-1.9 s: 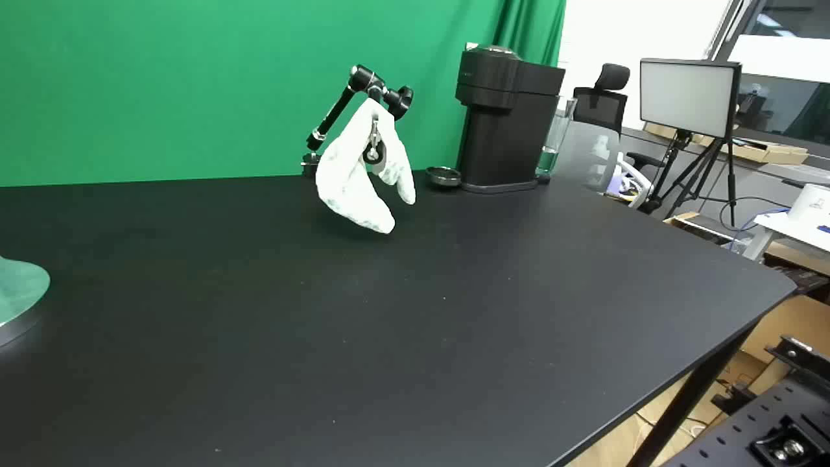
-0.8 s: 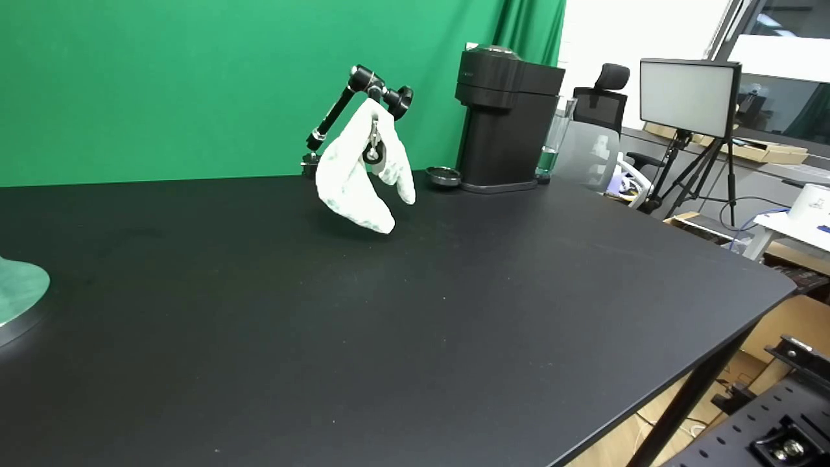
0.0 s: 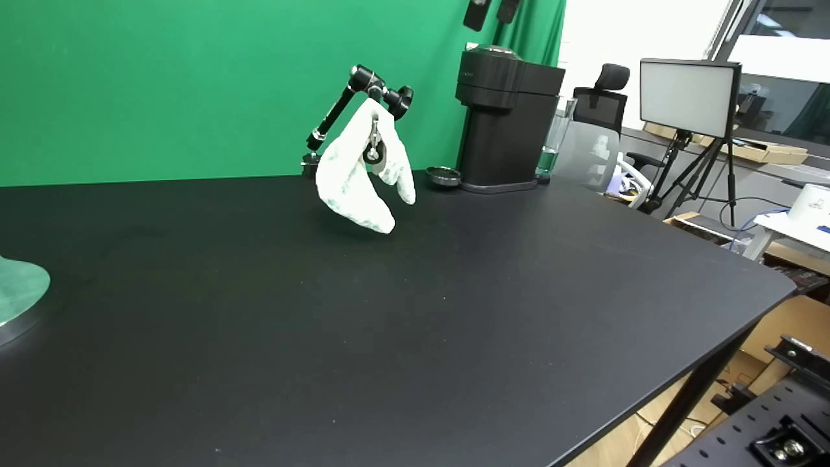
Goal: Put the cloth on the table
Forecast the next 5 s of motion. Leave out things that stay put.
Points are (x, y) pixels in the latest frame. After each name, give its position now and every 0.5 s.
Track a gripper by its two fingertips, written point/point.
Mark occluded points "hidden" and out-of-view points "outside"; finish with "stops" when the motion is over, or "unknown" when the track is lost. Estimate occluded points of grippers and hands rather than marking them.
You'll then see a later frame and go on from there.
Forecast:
white patterned cloth: (361, 170) (361, 170) (361, 170) (361, 170) (361, 170) (361, 170) (361, 170) (359, 173) (359, 173) (364, 161) (386, 133)
gripper: (502, 18)/(474, 26) (457, 69)/(423, 81) (445, 116)/(408, 132) (449, 131)/(414, 148) (448, 127)/(413, 145) (438, 111)/(403, 133) (421, 113)/(396, 128) (386, 150)/(378, 154) (382, 153)/(381, 154) (388, 140)/(388, 140) (429, 78)/(429, 78)

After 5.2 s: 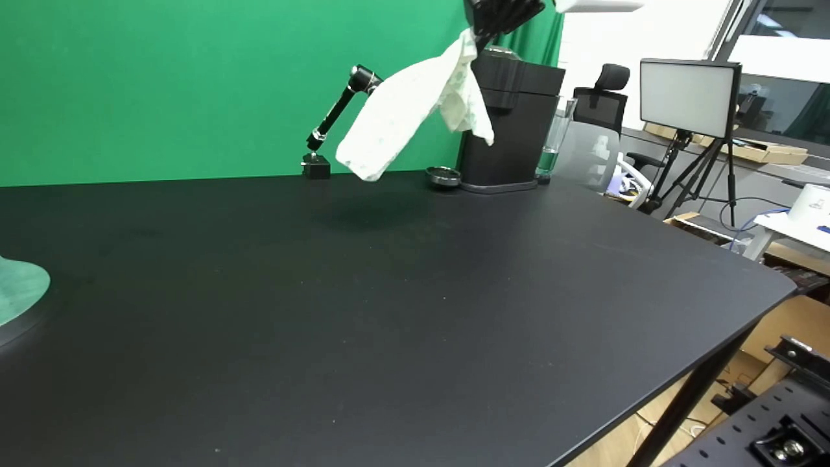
white patterned cloth: (415, 105) (439, 146) (436, 174) (419, 195) (406, 213) (407, 230) (403, 220) (437, 153) (472, 70) (521, 54) (520, 121)
gripper: (469, 50)/(468, 50) (518, 57)/(517, 57) (488, 90)/(487, 90) (439, 148)/(438, 148) (431, 218)/(430, 218) (427, 280)/(426, 281) (418, 246)/(418, 246) (460, 69)/(459, 69) outside outside outside

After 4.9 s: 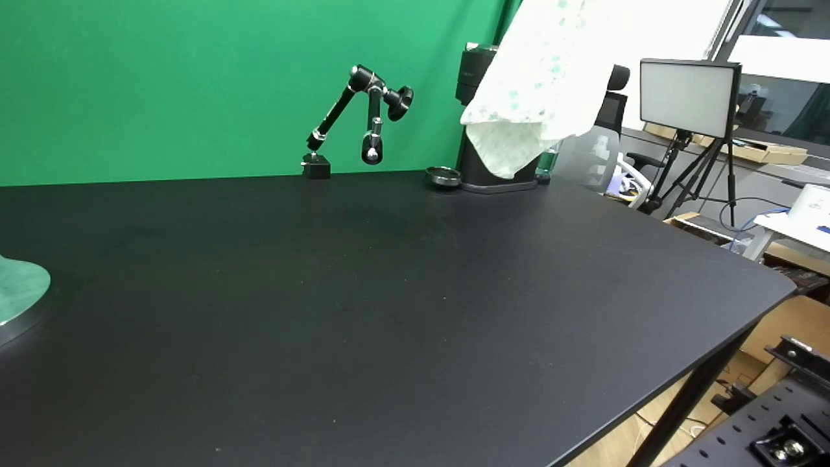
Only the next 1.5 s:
white patterned cloth: (543, 73) (472, 219) (467, 224) (467, 224)
gripper: outside (549, 39)/(527, 41) (529, 112)/(484, 114) (528, 142)/(479, 137)

